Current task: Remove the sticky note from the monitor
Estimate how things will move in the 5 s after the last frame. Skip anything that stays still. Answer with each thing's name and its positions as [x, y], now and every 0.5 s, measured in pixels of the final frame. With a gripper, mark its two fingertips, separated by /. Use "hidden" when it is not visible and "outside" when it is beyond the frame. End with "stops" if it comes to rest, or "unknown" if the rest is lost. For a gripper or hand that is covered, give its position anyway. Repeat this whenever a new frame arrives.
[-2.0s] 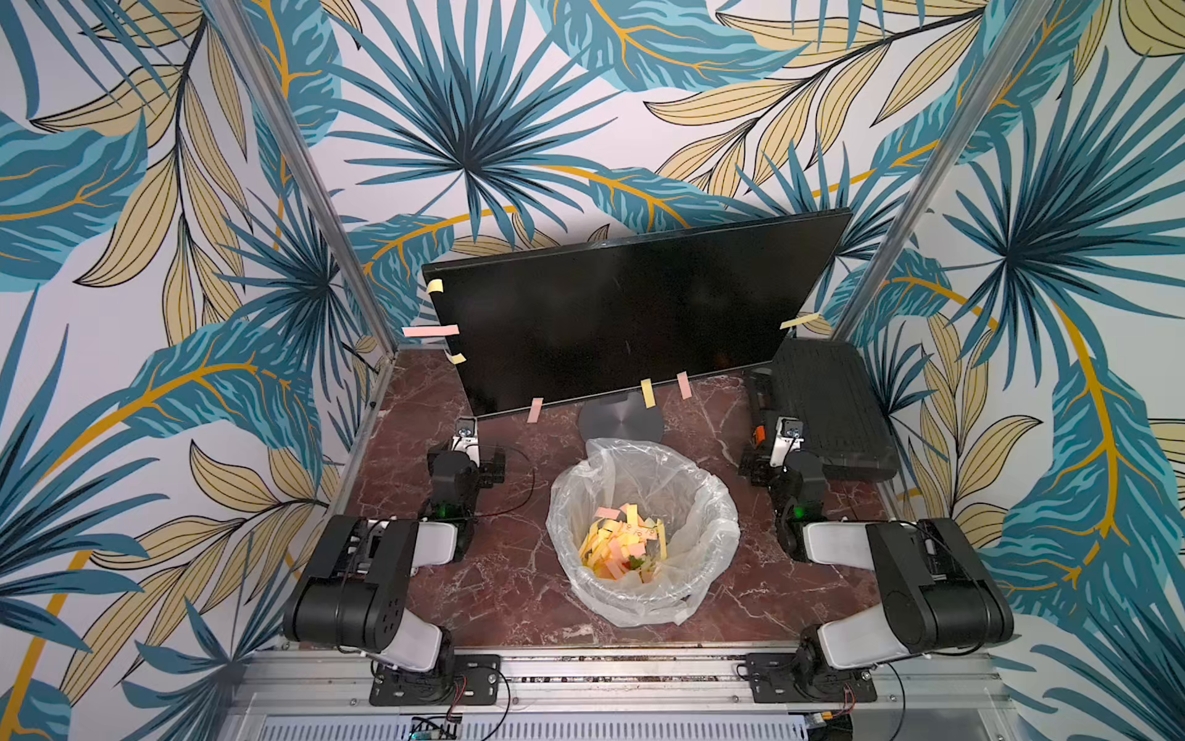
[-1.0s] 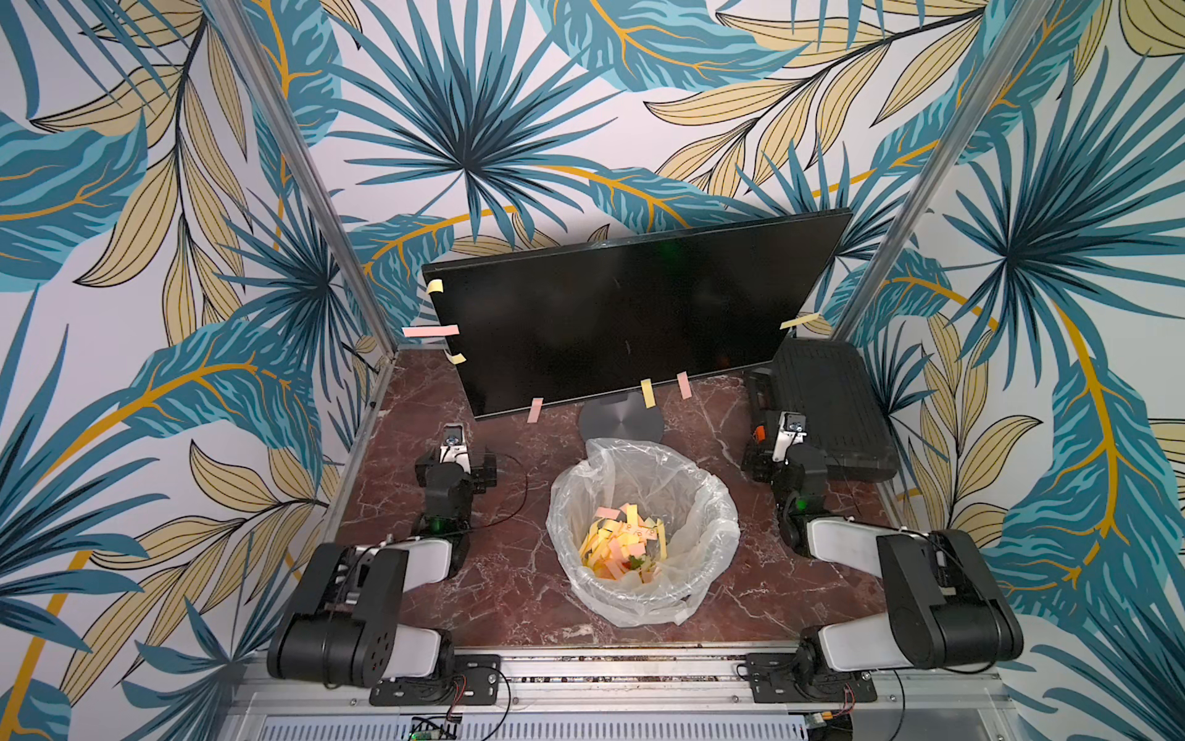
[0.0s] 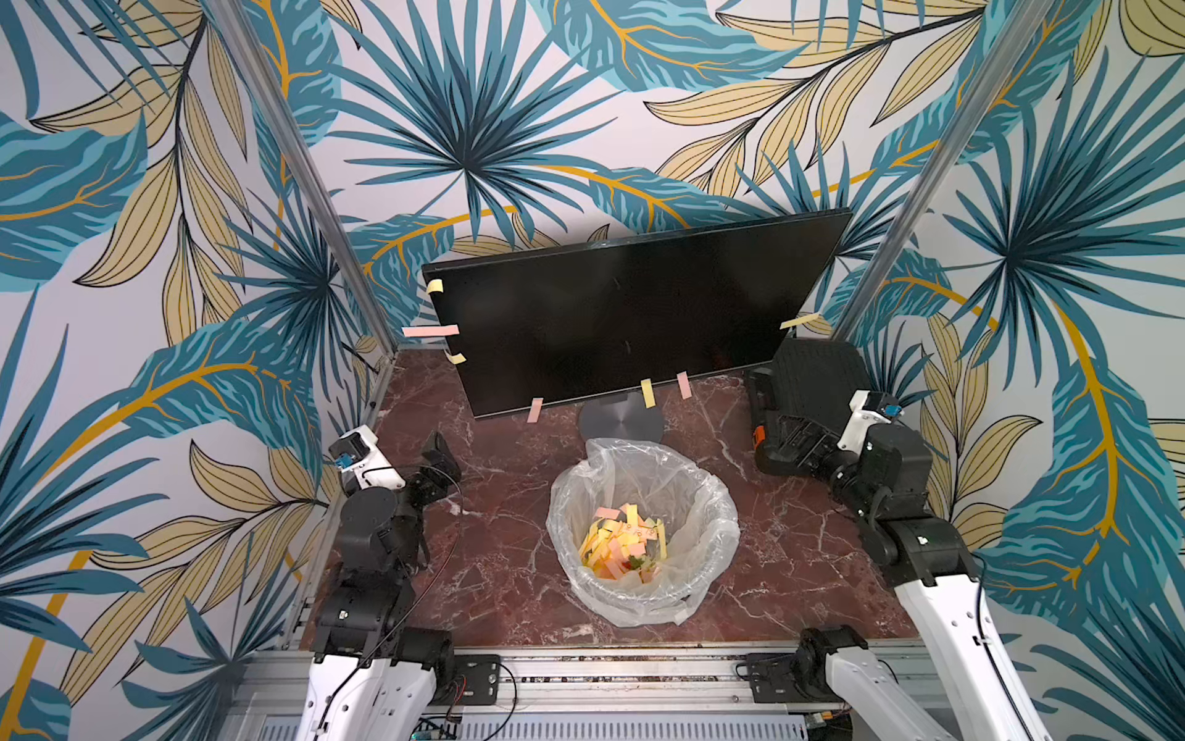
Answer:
yellow sticky note: [435, 285] [435, 285] [435, 285] [435, 285] [435, 285] [435, 285] [431, 293] [425, 315] [526, 375] [641, 463] [649, 496]
robot's left gripper: [385, 453]/[438, 430] [374, 383]/[435, 374] [364, 295]/[436, 292] [380, 297]/[446, 299] [394, 307]/[443, 310] [401, 306]/[433, 308] [417, 313]/[420, 313] [409, 335]/[413, 336] [512, 386]/[514, 388] [631, 472]/[633, 474] [625, 475]/[645, 497]
robot's right gripper: [781, 418]/[819, 439] [766, 396]/[788, 411] [644, 406]/[670, 408] [608, 411]/[638, 407] [600, 414]/[631, 410] [600, 413]/[633, 408] [602, 411]/[635, 407] [610, 409]/[644, 405] [653, 412]/[694, 406] [678, 422]/[724, 421] [685, 421]/[731, 423]

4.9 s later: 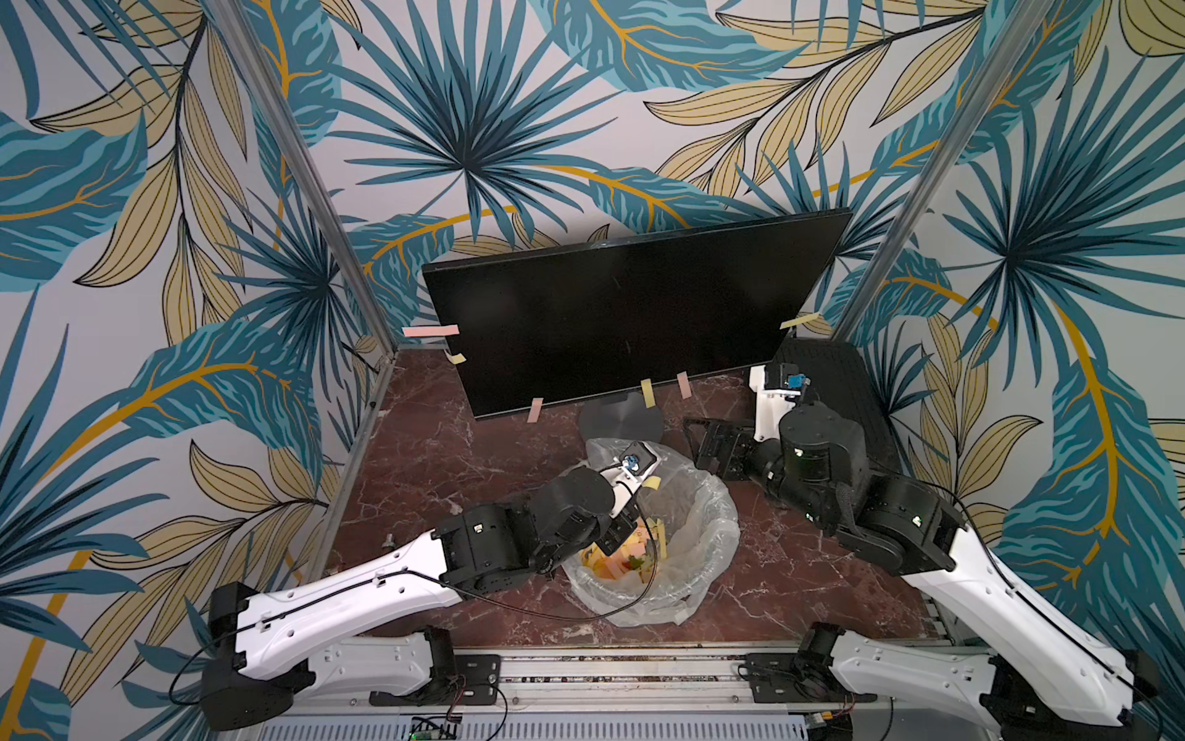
yellow sticky note: [650, 484] [646, 532] stops
robot's left gripper: [633, 483]/[640, 491] [600, 448]/[650, 494] [466, 409]/[532, 422] [354, 367]/[431, 352] [357, 370]/[397, 334] [379, 350]/[378, 312] [400, 340]/[391, 302] [412, 334]/[404, 300] [416, 327]/[411, 303] [420, 326]/[416, 307] [419, 317]/[419, 316]
robot's right gripper: [684, 421]/[731, 424] [681, 421]/[729, 423] [653, 417]/[699, 415] [603, 422]/[642, 415] [595, 424]/[633, 415] stops

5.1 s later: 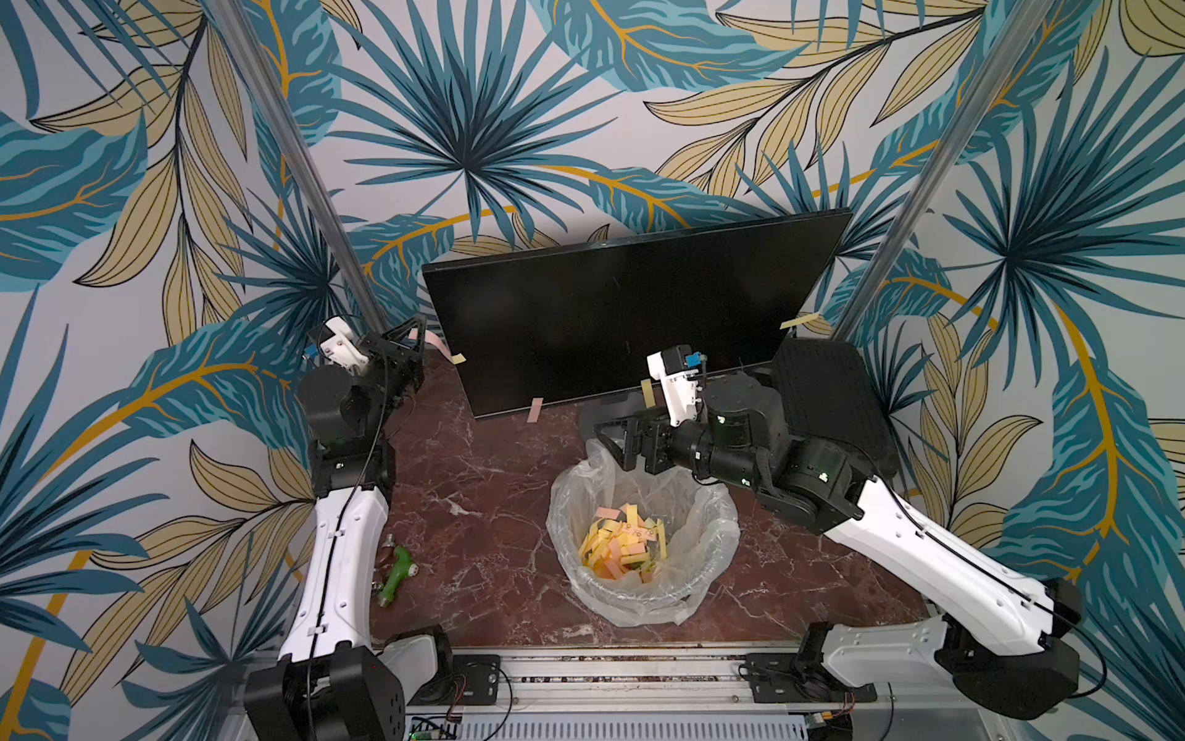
long pink sticky note: [433, 341] [427, 358] [510, 405] [626, 488] [629, 532] stops
robot's left gripper: [419, 318]/[419, 316] [409, 330]/[408, 329] [516, 368]/[517, 368] [640, 452]/[642, 453] [621, 450]/[656, 469] [495, 425]/[553, 436] [340, 434]/[392, 415] [304, 419]/[351, 400] [338, 342]/[431, 328] [296, 370]/[361, 329] [396, 395]/[406, 350]
robot's right gripper: [594, 427]/[633, 417] [594, 428]/[633, 417] [621, 428]/[662, 416] [662, 448]/[706, 437] [656, 453]/[701, 443] [635, 444]/[679, 434] [579, 433]/[619, 421] [544, 442]/[584, 427] [546, 442]/[587, 426] [568, 444]/[609, 426] [568, 450]/[609, 433]

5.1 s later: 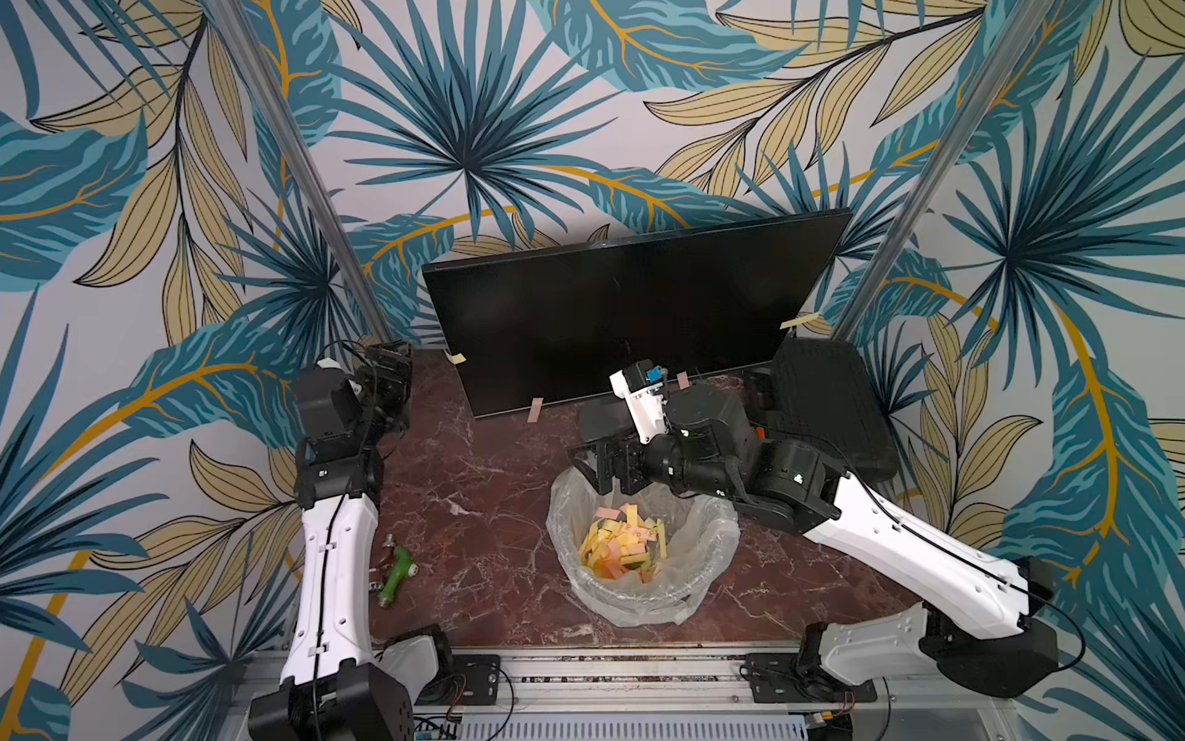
small yellow sticky note: [457, 359] [457, 359] [457, 359] [456, 361] [454, 364] [447, 378] [477, 404] [597, 440] [631, 514] stops
robot's left gripper: [405, 386]/[407, 340] [434, 367]/[425, 323] [446, 355]/[440, 320] [450, 349]/[446, 323] [448, 345]/[447, 334] [447, 352]/[447, 350] [451, 363]/[452, 361] [627, 429]/[629, 429] [632, 445]/[670, 455] [539, 435]/[600, 444] [482, 494]/[523, 481]
robot's right gripper: [569, 453]/[610, 436] [569, 454]/[611, 437] [571, 454]/[612, 437] [571, 455]/[612, 438] [572, 457]/[613, 440] [575, 459]/[617, 442] [591, 458]/[634, 441] [636, 460]/[682, 444] [669, 466]/[717, 455] [646, 466]/[695, 453] [614, 463]/[661, 448]

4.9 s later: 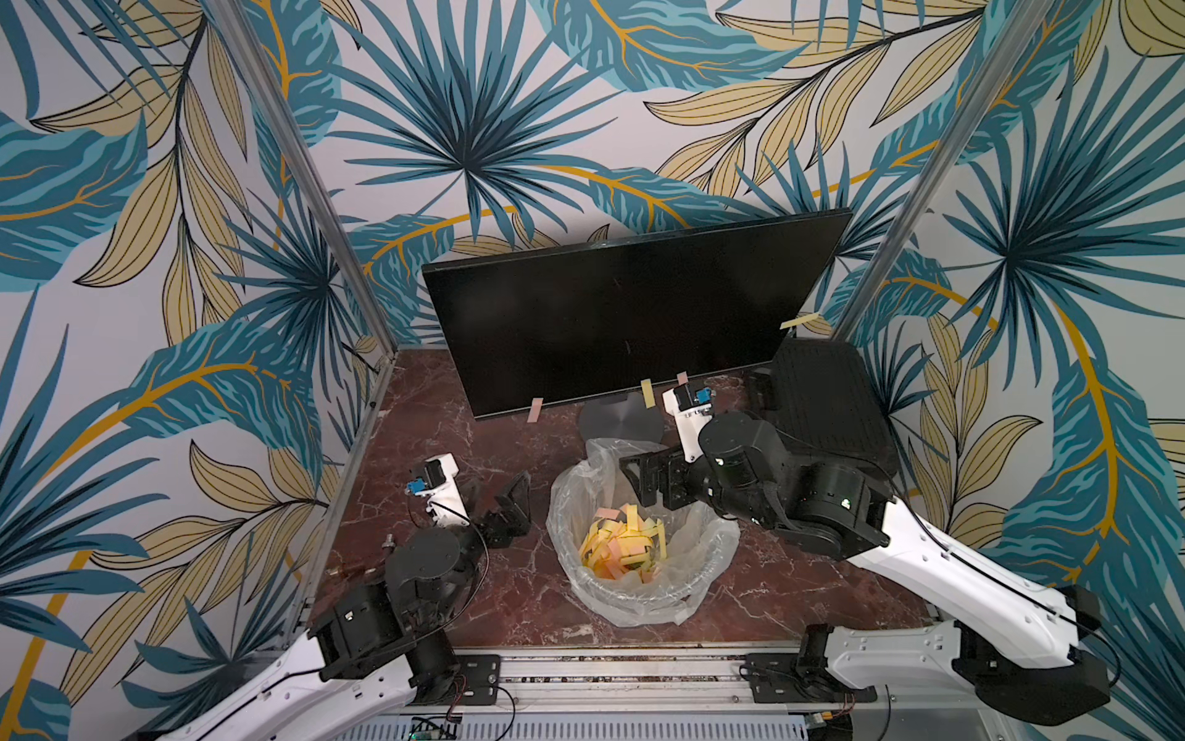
robot's left gripper: [481, 482]/[529, 474] [486, 495]/[513, 480] [523, 460]/[550, 457] [527, 447]/[556, 452] [530, 441]/[558, 448] [534, 425]/[561, 432] [544, 421]/[557, 426] [551, 423]/[552, 423] [547, 425]/[550, 426] [512, 444]/[538, 449] [518, 430]/[540, 435]
robot's right gripper: [621, 463]/[669, 448] [603, 463]/[649, 447] stops

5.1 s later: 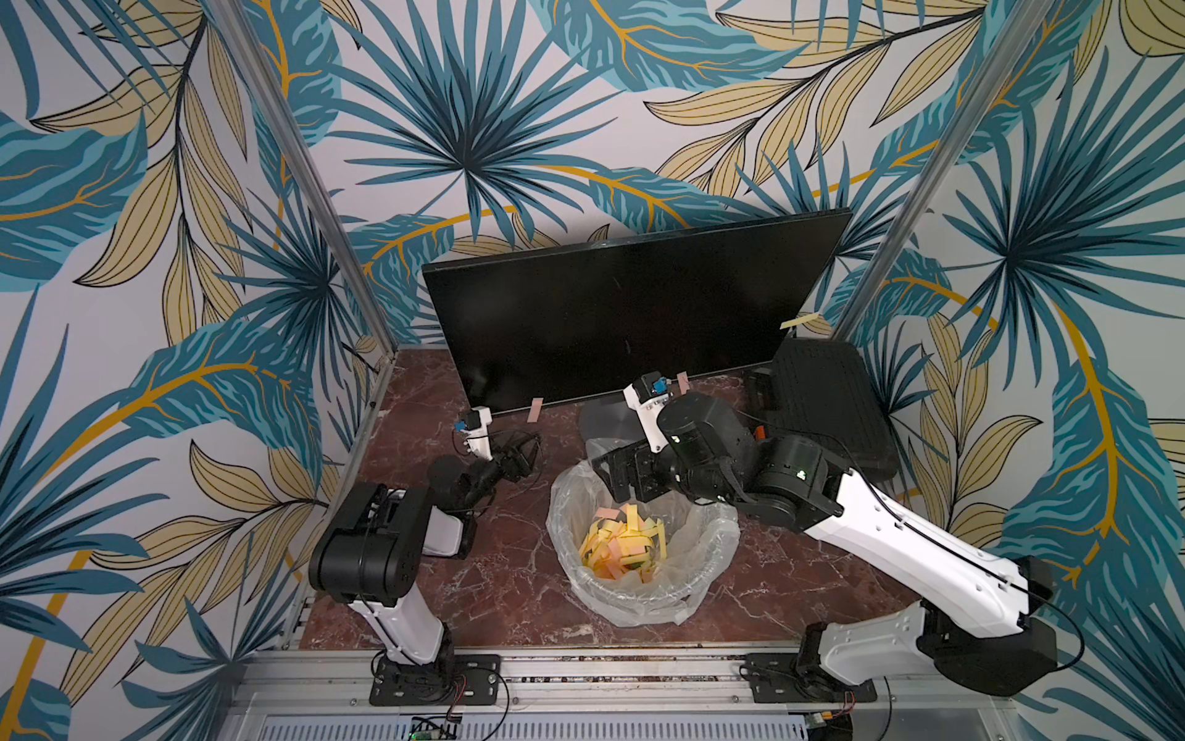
short pink sticky note: [535, 409] [533, 406] [535, 404] [537, 410] [545, 413] hidden hidden hidden [633, 528] stops
robot's left gripper: [519, 427]/[541, 433] [527, 413]/[547, 420] [536, 413]/[541, 415] [539, 423]/[540, 423] [528, 421]/[529, 421] [628, 468]/[629, 469] [637, 493]/[649, 508] [630, 448]/[676, 497] [669, 396]/[719, 422] [691, 390]/[736, 411] [698, 397]/[742, 417]
robot's right gripper: [595, 464]/[642, 446] [594, 465]/[642, 446] [594, 465]/[642, 446] [596, 466]/[644, 447] [624, 454]/[673, 439] [688, 434]/[738, 434] [740, 412]/[784, 429] [796, 373]/[829, 407] [842, 355]/[854, 395] [835, 327]/[836, 361] [831, 309]/[829, 341]

